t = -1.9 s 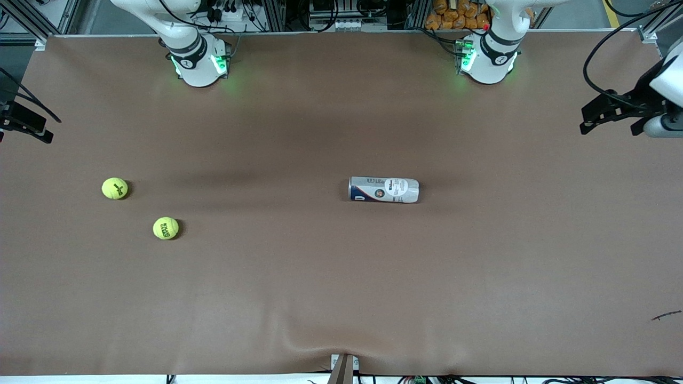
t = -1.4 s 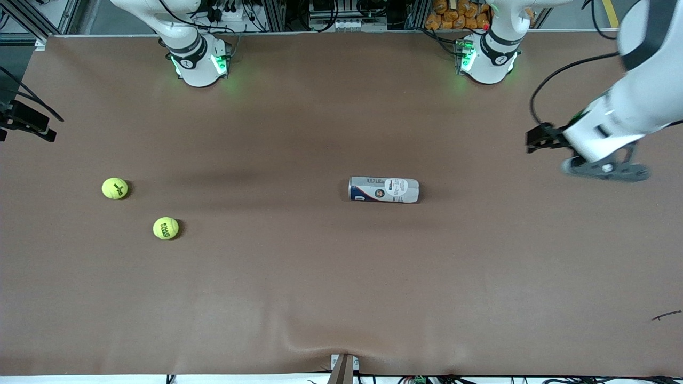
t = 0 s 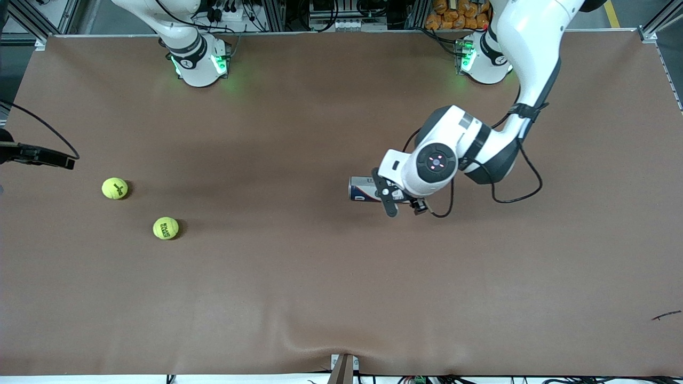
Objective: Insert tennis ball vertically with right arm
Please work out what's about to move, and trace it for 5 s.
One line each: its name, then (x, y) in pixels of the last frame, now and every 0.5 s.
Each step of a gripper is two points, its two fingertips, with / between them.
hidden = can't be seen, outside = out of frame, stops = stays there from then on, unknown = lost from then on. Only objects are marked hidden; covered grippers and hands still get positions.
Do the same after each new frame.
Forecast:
tennis ball can: (384, 190) (384, 190) (384, 190) (385, 192) (384, 193) (383, 193) (373, 199) (360, 199) (344, 198) (324, 196) (302, 187)
yellow tennis ball: (165, 228) (165, 228) (165, 228) (165, 228) (165, 228) (165, 228) (165, 228) (165, 228) (165, 228) (163, 228) (144, 236)
robot's left gripper: (400, 175)/(412, 203) (385, 174)/(389, 202) (386, 177)/(388, 204) (381, 176)/(381, 203) (380, 178)/(380, 203) (378, 184)/(378, 204) (371, 189)/(369, 210) (360, 187)/(357, 209) (350, 189)/(346, 212) (327, 187)/(323, 209) (298, 179)/(297, 201)
robot's right gripper: (33, 160)/(70, 165) (27, 156)/(61, 166) (37, 163)/(70, 173) (28, 168)/(62, 177) (29, 174)/(64, 183) (71, 194)/(104, 200) (105, 197)/(134, 204) (137, 221)/(166, 223) (143, 229)/(172, 228) (150, 227)/(176, 226) (142, 235)/(162, 234)

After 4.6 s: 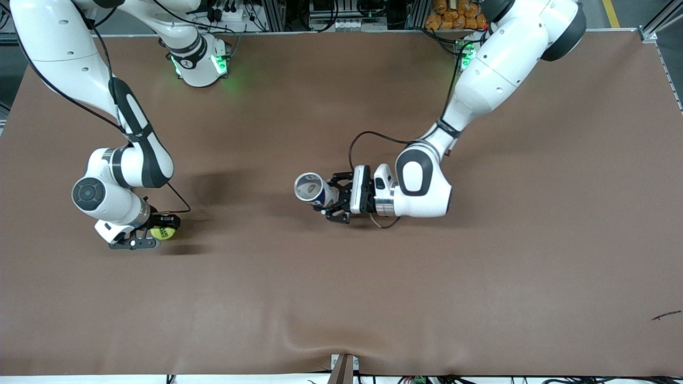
tennis ball can: (318, 195) (296, 184) (288, 179) stops
yellow tennis ball: (162, 228) (137, 237) (114, 226) (145, 209) (202, 188) (258, 167) (283, 171) (286, 180) (288, 187) stops
robot's left gripper: (319, 186)/(316, 209) (293, 176)/(292, 197) (282, 170)/(282, 191) stops
robot's right gripper: (153, 227)/(174, 227) (125, 237)/(147, 236) (91, 226)/(114, 218) (136, 213)/(160, 207) (196, 183)/(219, 185) (253, 158)/(275, 166) (278, 156)/(297, 167) (273, 154)/(296, 168) (245, 159)/(271, 178) (145, 184)/(172, 201) (105, 184)/(133, 196)

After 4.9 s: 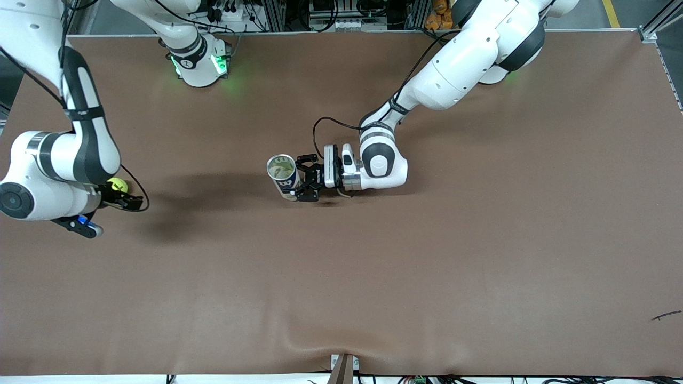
yellow tennis ball: (114, 189) (114, 189) (114, 189) (107, 192) (113, 198) (164, 202) (238, 189) (278, 173) (282, 170) stops
robot's right gripper: (111, 185)/(139, 199) (94, 176)/(119, 186) (106, 178)/(129, 187) (109, 182)/(124, 188) (103, 188)/(120, 192) (164, 200)/(183, 201) (229, 180)/(250, 180) (264, 159)/(284, 160) (269, 156)/(289, 158) (261, 152)/(293, 157) (263, 149)/(295, 153)

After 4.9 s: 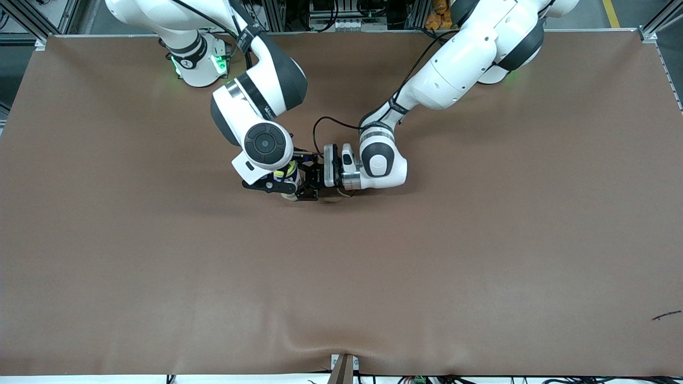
robot's left gripper: (283, 169)/(282, 190) (283, 169)/(282, 190) (288, 170)/(288, 196) (291, 171)/(292, 198) (306, 166)/(307, 193) (336, 165)/(335, 193) (381, 175)/(376, 204) (410, 179)/(403, 210) (432, 175)/(432, 206) (451, 166)/(466, 194) (478, 154)/(510, 172)
robot's right gripper: (262, 151)/(294, 155) (260, 139)/(293, 144) (199, 165)/(236, 169) (137, 180)/(179, 182) (58, 176)/(101, 178) (26, 142)/(71, 141) (19, 131)/(64, 129) (10, 126)/(54, 125) (13, 117)/(57, 117) (4, 115)/(49, 115) (4, 113)/(49, 116)

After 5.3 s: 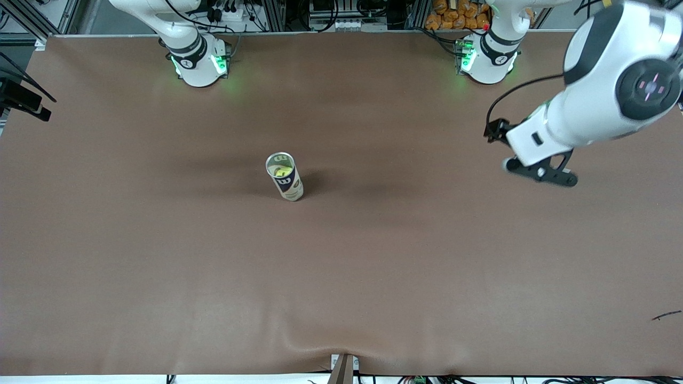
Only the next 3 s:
robot's left gripper: (491, 138)/(530, 148) (526, 106)/(570, 111) (568, 109)/(614, 109) (563, 109)/(609, 109) (570, 109)/(616, 109) (576, 108)/(622, 107) (583, 97)/(630, 95)

